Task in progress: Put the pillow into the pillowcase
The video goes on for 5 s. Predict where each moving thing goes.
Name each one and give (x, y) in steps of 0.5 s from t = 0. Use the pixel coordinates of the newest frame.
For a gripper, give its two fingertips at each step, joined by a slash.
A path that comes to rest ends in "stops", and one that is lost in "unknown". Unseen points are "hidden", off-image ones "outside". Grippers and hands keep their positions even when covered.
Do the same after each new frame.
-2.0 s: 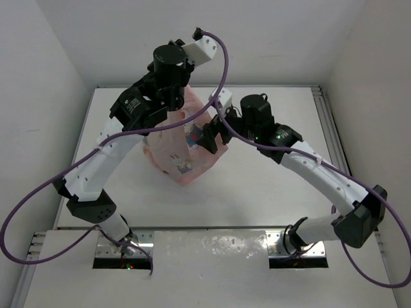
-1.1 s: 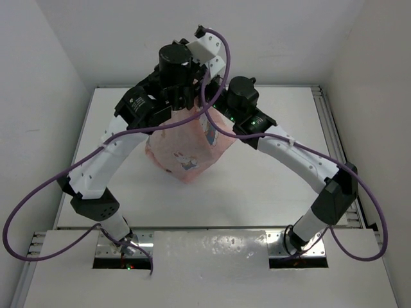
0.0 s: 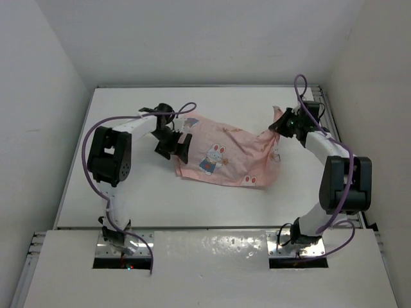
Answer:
pink bunny-print pillowcase: (228, 152) (230, 151) (230, 150) (230, 150) (229, 149) (226, 149) (225, 160) (217, 162) (213, 161) (212, 160) (207, 138)
robot's left gripper: (171, 160)/(187, 163) (179, 162)/(186, 164) (172, 160)/(180, 163) (173, 166)/(179, 168) (184, 166)/(184, 166) (169, 149)/(169, 149) (168, 156)/(168, 156) (155, 159)/(155, 159) (149, 162)/(149, 162) (149, 160)/(149, 160) (152, 100)/(152, 100)
robot's right gripper: (269, 126)/(269, 126) (274, 123)/(274, 123) (275, 121)/(275, 121) (274, 120)/(274, 120) (275, 120)/(275, 120) (271, 129)/(286, 140) (279, 166)/(295, 179) (288, 120)/(304, 133) (264, 181)/(282, 191) (263, 194)/(263, 194) (260, 107)/(260, 107)

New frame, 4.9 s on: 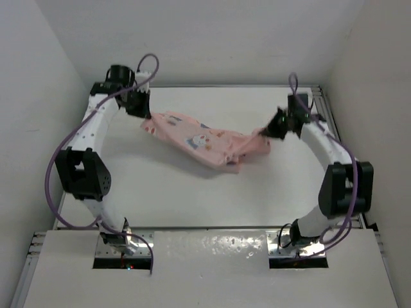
pink bunny-print pillowcase: (207, 141) (209, 126) (206, 134) (202, 157) (201, 160) (205, 159) (216, 154) (216, 155) (216, 155) (210, 154) (207, 153)
robot's left gripper: (150, 118)/(150, 118) (150, 57)/(150, 57) (145, 168)/(145, 168) (136, 176)/(136, 176) (126, 134)/(140, 136) (143, 130)/(148, 130) (145, 126)/(145, 126) (142, 128)/(153, 127) (165, 132)/(165, 132) (160, 121)/(160, 121) (148, 117)/(164, 116)
robot's right gripper: (261, 133)/(261, 133) (278, 58)/(278, 58) (268, 175)/(268, 175) (270, 176)/(276, 181) (266, 139)/(276, 146) (261, 140)/(261, 140) (270, 111)/(270, 111) (268, 113)/(282, 124) (274, 144)/(291, 155) (288, 139)/(305, 151) (293, 138)/(311, 149)

